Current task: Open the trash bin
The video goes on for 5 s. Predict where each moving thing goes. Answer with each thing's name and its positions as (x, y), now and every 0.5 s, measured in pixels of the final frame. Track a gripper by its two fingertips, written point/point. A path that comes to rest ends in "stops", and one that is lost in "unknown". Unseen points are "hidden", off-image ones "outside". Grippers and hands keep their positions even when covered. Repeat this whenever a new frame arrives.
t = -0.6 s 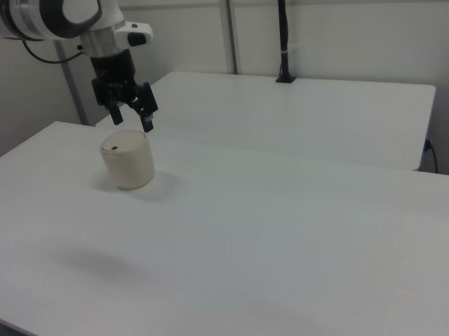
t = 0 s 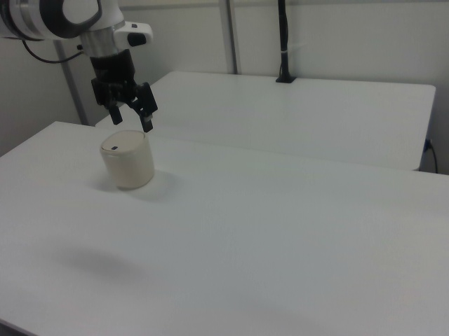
cream trash bin lid: (123, 141) (123, 141) (123, 141) (123, 141) (123, 141) (123, 141) (123, 141) (124, 137) (125, 129) (126, 121) (126, 119)
gripper: (149, 129)/(121, 123) (148, 129)/(121, 123) (149, 129)/(121, 123) (157, 127)/(130, 124) (131, 124)/(130, 124) (130, 133)/(129, 133) (118, 135)/(118, 135) (119, 147)/(119, 147) (119, 138)/(119, 138) (116, 110)/(116, 110) (117, 104)/(117, 104)

